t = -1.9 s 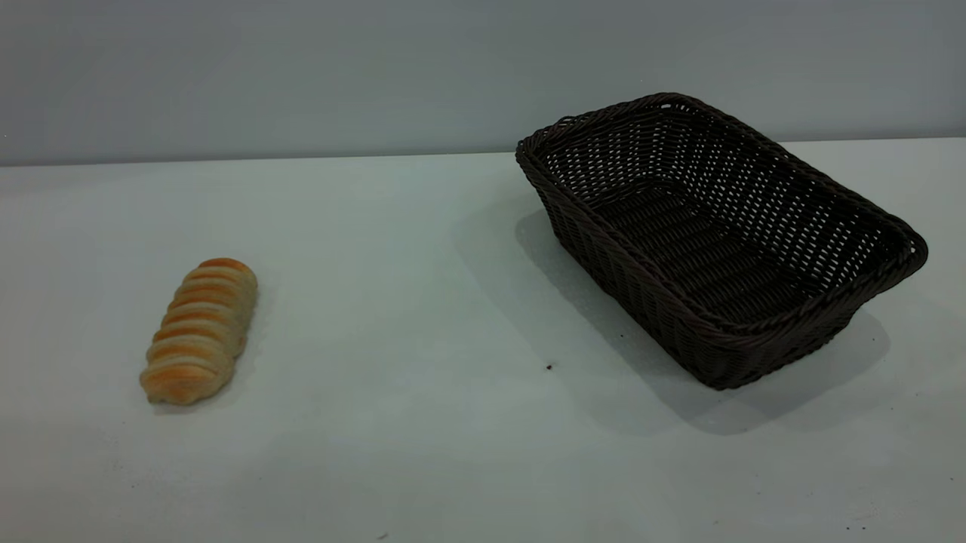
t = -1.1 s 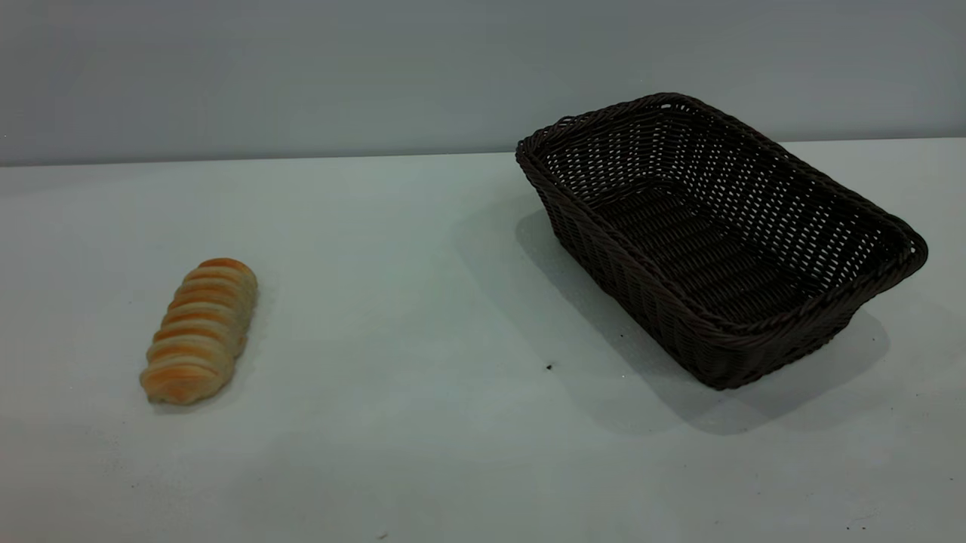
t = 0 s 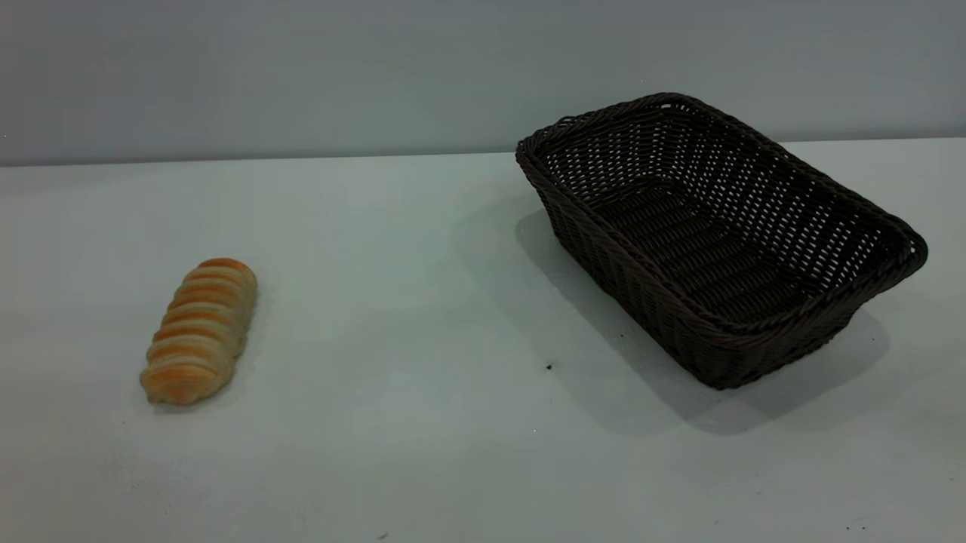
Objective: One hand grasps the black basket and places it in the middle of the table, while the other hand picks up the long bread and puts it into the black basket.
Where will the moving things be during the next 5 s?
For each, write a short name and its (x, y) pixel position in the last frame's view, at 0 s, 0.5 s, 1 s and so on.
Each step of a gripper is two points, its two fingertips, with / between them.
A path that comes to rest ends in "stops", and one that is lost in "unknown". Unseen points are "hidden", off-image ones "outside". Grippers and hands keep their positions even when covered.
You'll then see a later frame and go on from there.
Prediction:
black wicker basket: (717, 241) (712, 238) (707, 235) (707, 232) (702, 226) (662, 205) (622, 184) (532, 246) (519, 281) stops
robot's left gripper: outside outside outside outside outside outside outside outside outside (63, 325)/(132, 322) (129, 308)/(189, 305)
robot's right gripper: outside (933, 183)/outside (763, 262)/(820, 318) (742, 262)/(787, 318) (778, 271)/(827, 327) (779, 312)/(808, 353) (740, 259)/(747, 268) (686, 247)/(696, 250) (648, 261)/(671, 265) (717, 49)/(769, 51) outside

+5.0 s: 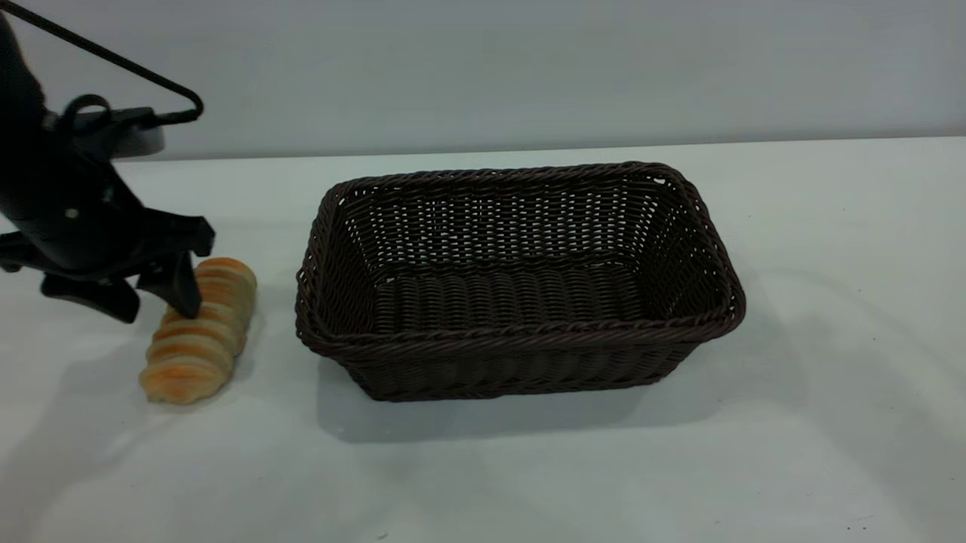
long ridged bread: (201, 330) (204, 320) (183, 142) (440, 166) (474, 308) stops
robot's left gripper: (135, 306)/(194, 304) (201, 329)/(235, 329) (184, 151)/(196, 152) (443, 153)/(453, 157) (437, 240)/(489, 268) (203, 2)/(267, 45) outside outside outside outside outside

